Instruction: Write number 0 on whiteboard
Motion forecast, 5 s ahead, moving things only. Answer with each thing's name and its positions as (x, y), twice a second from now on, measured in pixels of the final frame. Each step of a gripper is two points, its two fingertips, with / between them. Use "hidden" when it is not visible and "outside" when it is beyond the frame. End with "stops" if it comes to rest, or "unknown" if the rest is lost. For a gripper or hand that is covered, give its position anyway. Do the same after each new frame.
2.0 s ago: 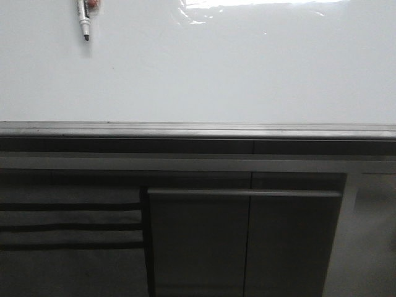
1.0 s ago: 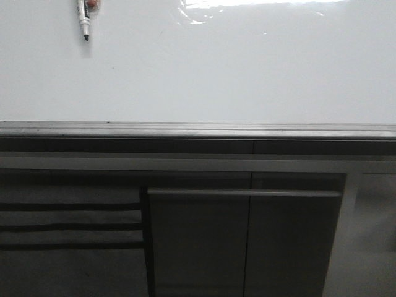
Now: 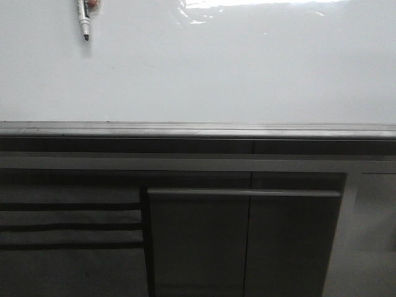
whiteboard marker with taped red magnet: (85, 9) (85, 9) (85, 9) (85, 9) (85, 9) (85, 9) (85, 8) (80, 5) (28, 4) (124, 2) (186, 11)
left gripper: outside outside outside (9, 6)/(54, 2) (50, 9)/(91, 4) (62, 13)/(100, 8) (60, 25)/(91, 20) (68, 27)/(85, 25) (37, 2)/(51, 2) (79, 26)/(90, 36) (113, 49)/(122, 66)

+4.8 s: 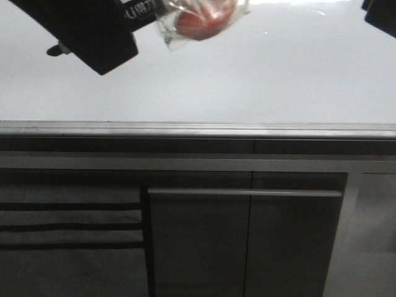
whiteboard marker with taped red magnet: (183, 9) (192, 14) (192, 14) (191, 14) hidden hidden hidden hidden (283, 23) (286, 18) (288, 6)
left gripper: (110, 47)/(120, 63) (118, 53)/(124, 71) (118, 53)/(124, 71) (116, 51)/(122, 69) outside outside outside outside outside outside outside
right gripper: (374, 22)/(364, 6) outside (290, 19)/(270, 11) (282, 18)/(270, 12) outside outside outside outside (307, 30)/(299, 21) (311, 20)/(304, 14) (317, 6)/(312, 2)

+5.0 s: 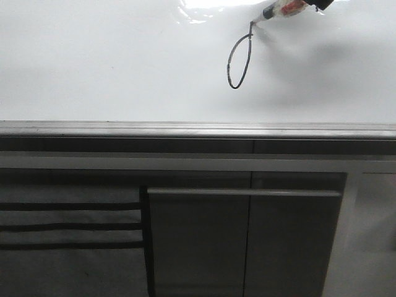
whiteboard marker with taped red magnet: (288, 6) hidden (312, 2) (283, 7) (258, 11) (255, 8) hidden hidden (51, 7) (74, 28) (79, 33)
left gripper: outside outside (57, 14)/(58, 46) (127, 17)/(131, 41) (183, 19)/(189, 36) (184, 18)/(190, 35) outside outside (37, 42)/(74, 32) (69, 52)/(95, 41) (87, 52)/(101, 41)
right gripper: (317, 6)/(312, 2) outside (389, 12)/(380, 7) (357, 19)/(348, 12) (332, 23)/(322, 15) (329, 20)/(318, 14) outside outside outside outside outside

